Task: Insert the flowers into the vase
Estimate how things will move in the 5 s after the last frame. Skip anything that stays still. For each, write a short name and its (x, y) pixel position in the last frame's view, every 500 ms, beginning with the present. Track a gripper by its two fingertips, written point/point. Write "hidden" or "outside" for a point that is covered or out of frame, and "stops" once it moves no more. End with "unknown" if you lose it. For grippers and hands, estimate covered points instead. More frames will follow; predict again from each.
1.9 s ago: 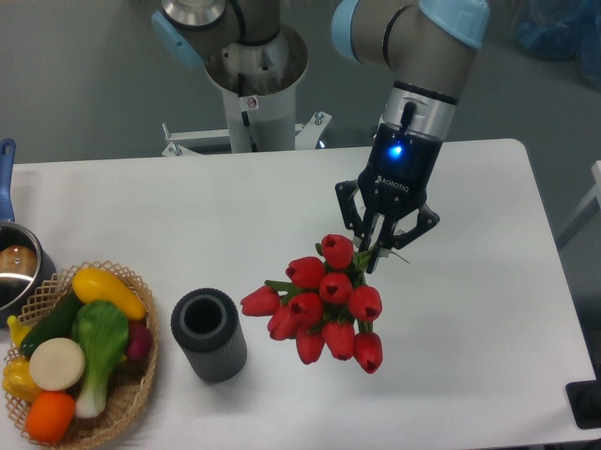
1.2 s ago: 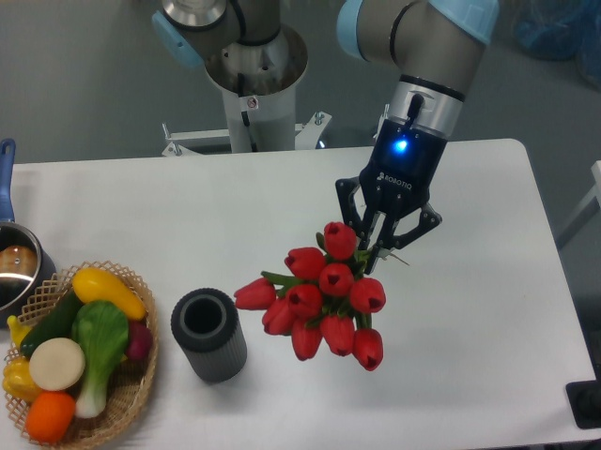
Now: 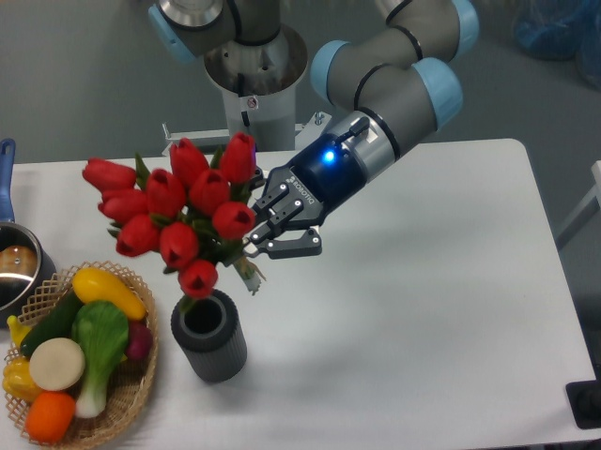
red tulip bouquet: (181, 214) (175, 192) (182, 202) (178, 209) (171, 220) (168, 230) (167, 244) (169, 258) (175, 269) (179, 278) (184, 284)
gripper: (220, 260)/(215, 254) (200, 247)/(197, 244) (202, 254)/(199, 250) (194, 267)/(192, 263) (188, 271)/(185, 267) (186, 278)/(184, 274) (183, 286)/(181, 282) (185, 292)/(181, 286) (190, 302)/(185, 293) (197, 313)/(191, 303) (200, 318)/(194, 307)

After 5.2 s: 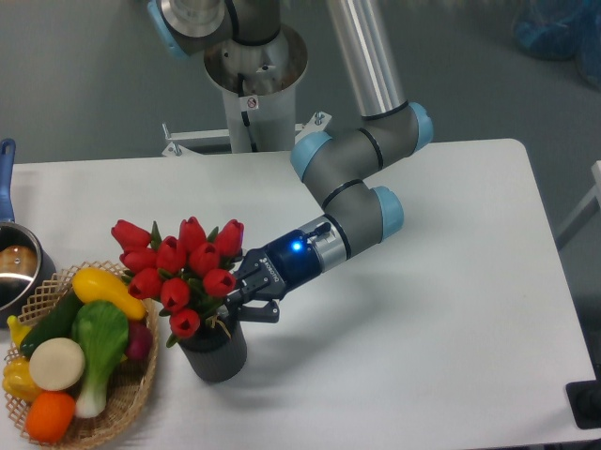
red tulip bouquet: (185, 286) (183, 286) (170, 292) (163, 298) (163, 299) (163, 302) (162, 305) (172, 310) (173, 304) (173, 299) (173, 299)
gripper: (201, 318)/(194, 307) (199, 318)/(192, 306) (199, 318)/(190, 303) (198, 318)/(189, 302) (197, 316)/(188, 300) (200, 319)/(187, 296) (204, 322)/(187, 293) (209, 324)/(188, 289) (243, 319)/(210, 273) (299, 291)/(259, 252) (402, 236)/(353, 213)

